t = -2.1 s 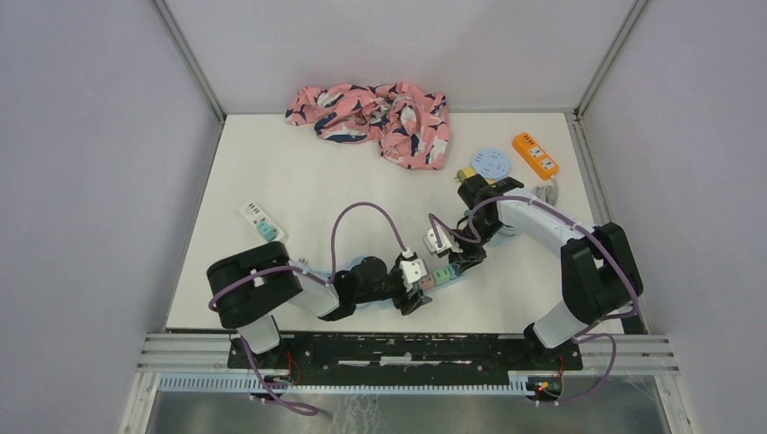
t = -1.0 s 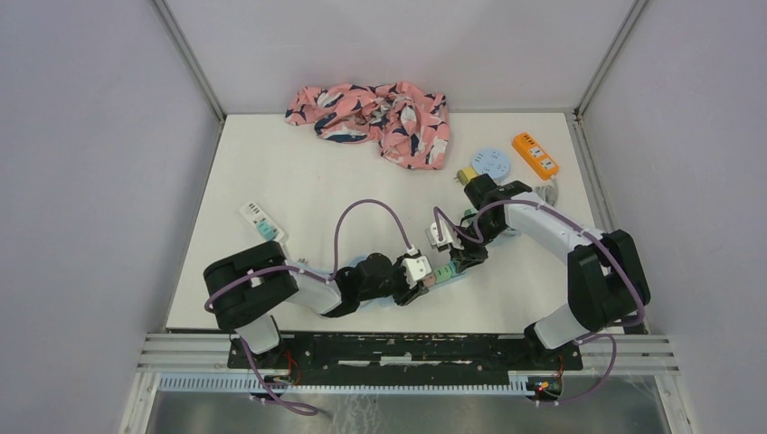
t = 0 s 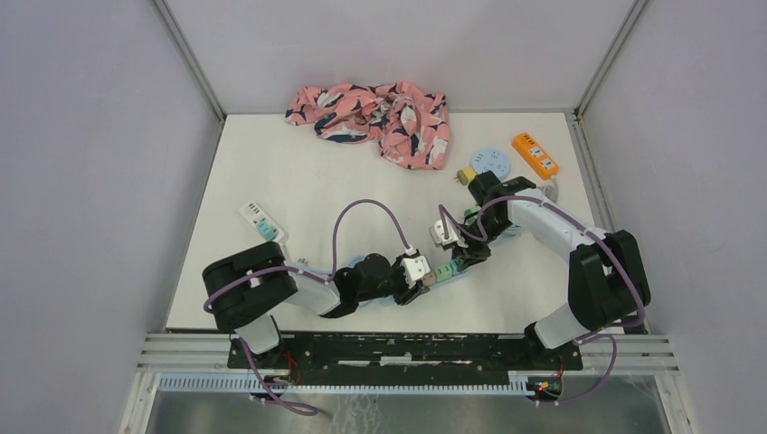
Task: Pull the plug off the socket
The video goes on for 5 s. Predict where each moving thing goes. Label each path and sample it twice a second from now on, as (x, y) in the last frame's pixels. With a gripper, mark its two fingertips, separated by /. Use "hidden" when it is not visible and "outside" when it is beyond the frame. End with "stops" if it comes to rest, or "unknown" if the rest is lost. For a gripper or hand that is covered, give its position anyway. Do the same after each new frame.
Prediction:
teal plug adapter: (459, 266) (456, 268) (459, 266) (458, 266) (460, 266) (458, 262) (458, 248) (466, 232) (473, 210) (474, 194) (465, 189)
robot's right gripper: (457, 268)/(453, 261) (455, 273)/(451, 266) (458, 266)/(454, 259) (454, 269)/(451, 262) (457, 268)/(453, 261) (451, 269)/(447, 262) (456, 251)/(453, 243) (461, 230)/(461, 222) (474, 202)/(478, 196) (472, 188)/(478, 186) (469, 181)/(483, 180)

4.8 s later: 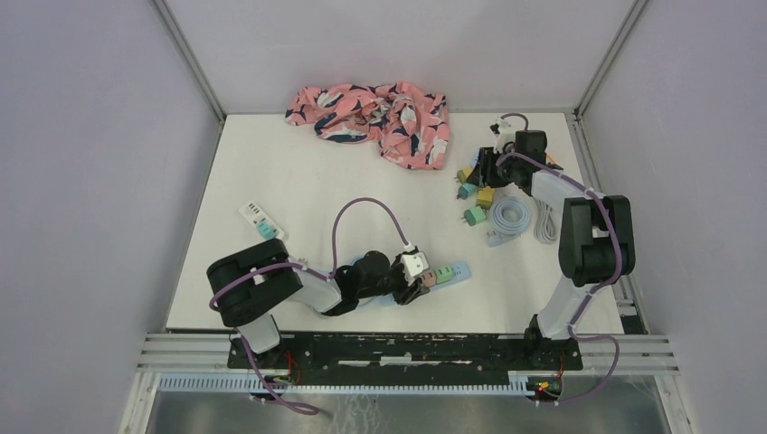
robot's left gripper: (423, 274)/(429, 289) (423, 274)/(429, 288) (423, 274)/(429, 288) (410, 274)/(422, 296) (401, 265)/(416, 293) (393, 267)/(409, 296) (402, 270)/(416, 298) (415, 269)/(425, 291) (421, 276)/(425, 286) stops
robot's right gripper: (469, 179)/(481, 178) (468, 182)/(479, 176) (464, 236)/(463, 207) (465, 257)/(455, 229) (458, 269)/(449, 238) (448, 285)/(436, 260) (441, 280)/(437, 271) stops

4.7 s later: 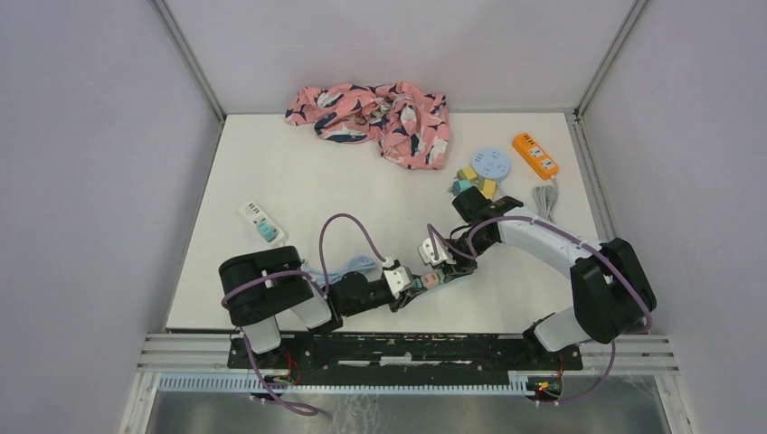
green plug adapter: (446, 273) (445, 272) (445, 271) (445, 274) (445, 273) (449, 274) (448, 275) (447, 274) (446, 273) (449, 260) (460, 226)
robot's right gripper: (443, 280)/(438, 272) (447, 277)/(442, 269) (442, 276)/(439, 267) (444, 280)/(439, 271) (443, 277)/(440, 269) (445, 280)/(440, 272) (444, 281)/(440, 273) (444, 281)/(440, 273) (444, 282)/(439, 273) (443, 267)/(440, 259) (452, 225)/(455, 218)

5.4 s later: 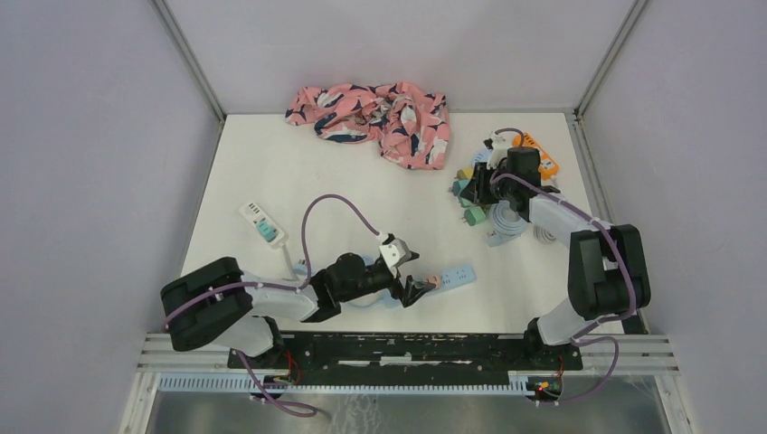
robot's left gripper: (420, 256)/(435, 284) (406, 257)/(424, 285) (398, 258)/(416, 286) (397, 259)/(415, 286) (396, 257)/(414, 283) (395, 259)/(412, 285) (395, 261)/(412, 287) (396, 264)/(412, 290) (402, 277)/(413, 299) (413, 279)/(421, 298) (418, 283)/(422, 291)
robot's right gripper: (463, 193)/(470, 192) (470, 186)/(481, 188) (471, 180)/(482, 179) (461, 201)/(467, 193) (462, 234)/(463, 206) (464, 254)/(455, 222) (461, 262)/(457, 231) (443, 283)/(434, 248) (434, 297)/(422, 272) (431, 286)/(427, 277) (431, 286)/(427, 277)

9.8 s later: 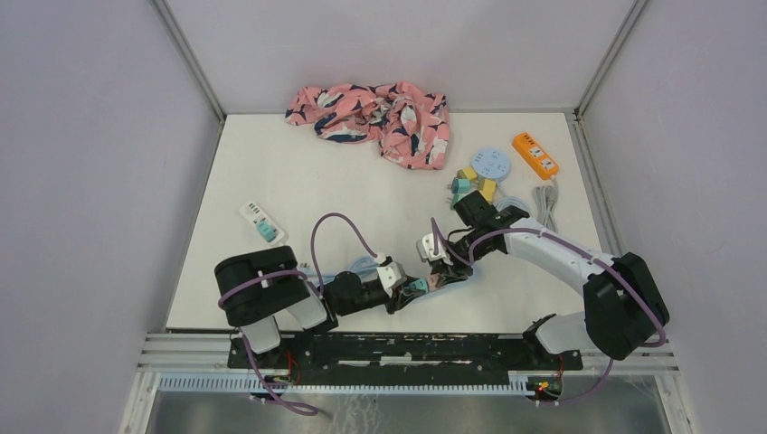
pink plug adapter: (436, 281) (435, 278) (436, 281) (440, 279) (442, 269) (446, 256) (453, 237) (462, 220) (476, 202) (484, 197) (493, 192)
robot's left gripper: (421, 281)/(425, 290) (421, 281)/(425, 290) (423, 282)/(426, 291) (423, 282)/(427, 290) (422, 282)/(426, 291) (422, 282)/(426, 291) (423, 282)/(427, 291) (414, 276)/(426, 297) (411, 265)/(425, 290) (403, 261)/(418, 287) (396, 261)/(413, 289)
robot's right gripper: (435, 285)/(431, 276) (435, 281)/(432, 272) (435, 285)/(431, 276) (441, 282)/(437, 273) (439, 277)/(435, 268) (446, 261)/(444, 252) (454, 236)/(455, 228) (463, 218)/(466, 211) (474, 197)/(481, 193) (485, 189)/(493, 188) (481, 181)/(511, 176)

